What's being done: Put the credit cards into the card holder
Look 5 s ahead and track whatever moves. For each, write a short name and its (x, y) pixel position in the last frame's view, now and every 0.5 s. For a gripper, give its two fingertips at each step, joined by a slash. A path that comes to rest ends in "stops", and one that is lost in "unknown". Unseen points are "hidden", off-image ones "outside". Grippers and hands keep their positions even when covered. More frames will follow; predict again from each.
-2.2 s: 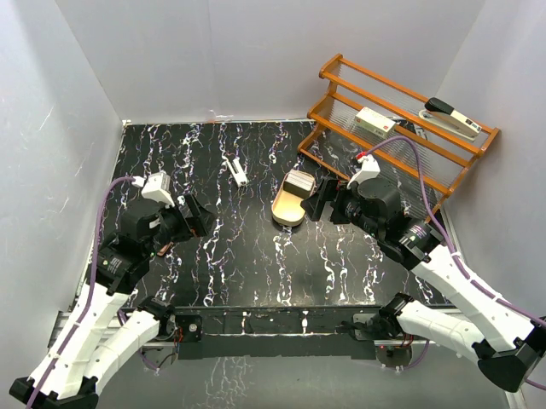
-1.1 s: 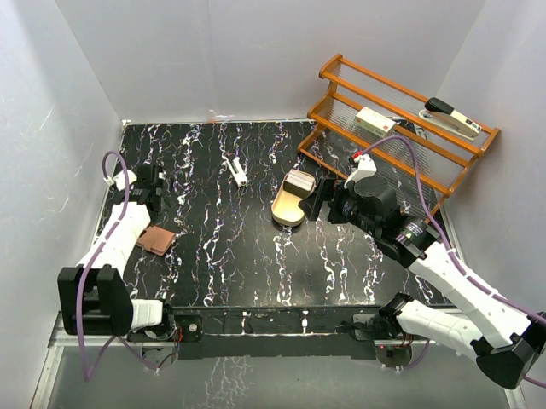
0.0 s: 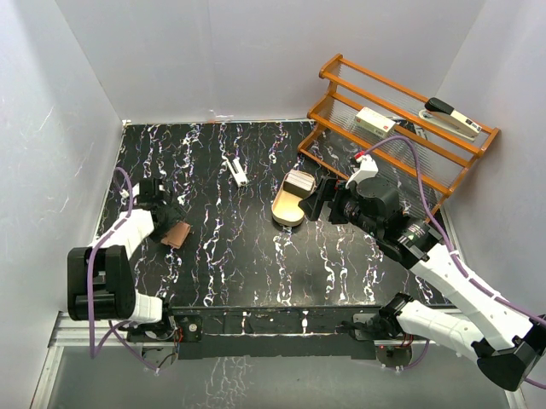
brown leather card holder: (174, 233) (210, 242) (209, 249) (208, 246) (211, 246) (214, 245) (218, 245) (232, 240) (267, 233) (289, 245) hidden
robot's left gripper: (166, 235)/(182, 219) (201, 241)/(218, 228) (197, 249)/(215, 239) (188, 252)/(200, 240) (202, 256)/(209, 246) (203, 256)/(209, 247) (203, 256)/(210, 246) (203, 251)/(217, 232) (209, 251)/(221, 234) (216, 253)/(229, 237) (216, 258)/(229, 242)
robot's right gripper: (300, 202)/(328, 203) (298, 203)/(326, 204) (279, 212)/(293, 214) (243, 222)/(256, 223) (235, 234)/(246, 234) (224, 243)/(234, 243) (226, 248)/(228, 248) (243, 241)/(245, 241) (282, 232)/(284, 232) (293, 251)/(295, 250) (259, 280)/(268, 274)

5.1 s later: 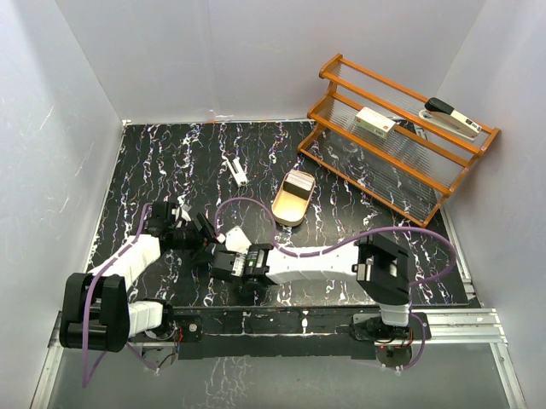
robot's left gripper: (217, 258)/(229, 242) (229, 262)/(238, 250) (234, 262)/(242, 250) (237, 267)/(245, 256) (239, 267)/(247, 256) (241, 268)/(250, 257) (237, 261)/(248, 250) (229, 263)/(246, 250) (232, 263)/(248, 251) (236, 266)/(249, 256) (245, 269)/(256, 259)
robot's right gripper: (255, 279)/(264, 272) (263, 258)/(273, 253) (265, 262)/(275, 257) (271, 266)/(279, 261) (268, 260)/(276, 256) (273, 257)/(275, 256) (270, 257)/(272, 256) (259, 247)/(261, 247) (265, 245)/(267, 245) (303, 249)/(305, 250) (309, 253)/(311, 253)

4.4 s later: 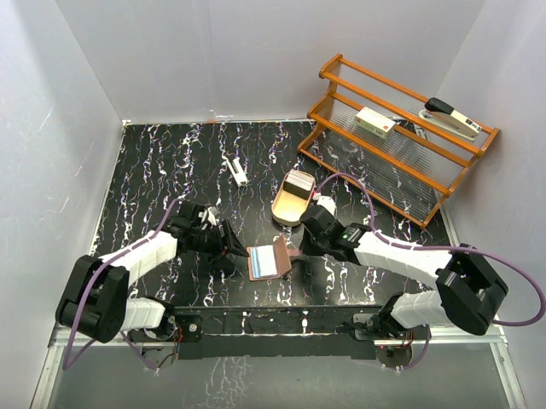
brown leather card holder: (270, 261) (274, 260) (279, 259) (283, 258) (287, 258) (283, 255) (280, 259) stops
robot's left gripper: (235, 266)/(248, 255) (243, 269)/(255, 259) (253, 265)/(261, 257) (261, 258)/(267, 252) (269, 262)/(273, 259) (266, 260)/(267, 259) (260, 263)/(261, 263) stops
robot's right gripper: (301, 247)/(303, 247) (309, 253)/(311, 253) (308, 254)/(310, 254) (308, 257)/(310, 257) (307, 258)/(309, 259) (304, 258)/(310, 259) (293, 243)/(304, 244) (278, 251)/(285, 251) (282, 263)/(287, 263) stops

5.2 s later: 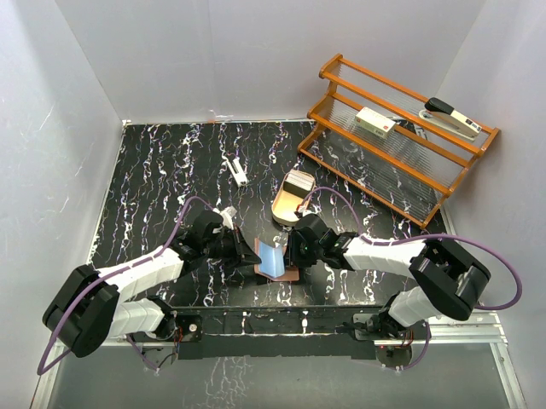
robot's left gripper: (259, 261)/(261, 260) (257, 264)/(258, 264) (255, 267)/(256, 267) (256, 266)/(257, 266) (256, 267)/(257, 266) (255, 267)/(260, 265) (256, 266)/(258, 265) (255, 266)/(258, 265) (255, 265)/(257, 264) (254, 265)/(255, 265) (248, 268)/(253, 266)
robot's right gripper: (282, 263)/(287, 263) (271, 255)/(284, 256) (263, 258)/(278, 259) (259, 259)/(275, 260) (262, 259)/(277, 260) (263, 259)/(276, 260) (266, 258)/(278, 259) (267, 258)/(279, 259) (280, 257)/(293, 258) (277, 248)/(287, 248) (279, 262)/(284, 262)

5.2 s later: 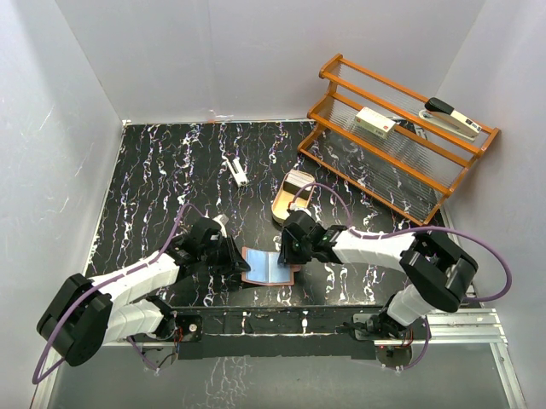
black credit card: (296, 189) (296, 189) hidden hidden hidden hidden hidden hidden hidden hidden (278, 251)
robot's right gripper: (279, 261)/(284, 261) (277, 239)/(286, 237) (283, 201)/(294, 194) (292, 193)/(305, 182) (297, 189)/(307, 179) (298, 185)/(305, 179) (300, 182)/(303, 179) (298, 179)/(300, 177) (293, 191)/(294, 190) (277, 237)/(279, 237) (286, 253)/(288, 253)

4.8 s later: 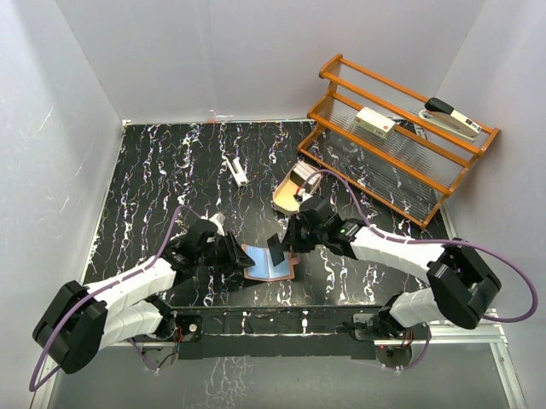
black credit card: (276, 250) (280, 252) (285, 254) (279, 253) (271, 255) (271, 261) stops
robot's left gripper: (249, 266)/(254, 263) (244, 271)/(248, 269) (243, 270)/(245, 270) (243, 271)/(244, 271) stops
robot's right gripper: (279, 249)/(280, 249) (289, 253)/(290, 253) (290, 253)/(291, 253) (282, 252)/(284, 253) (273, 254)/(275, 255) (275, 260)/(277, 260) (275, 260)/(277, 260) (276, 260)/(278, 261) stops

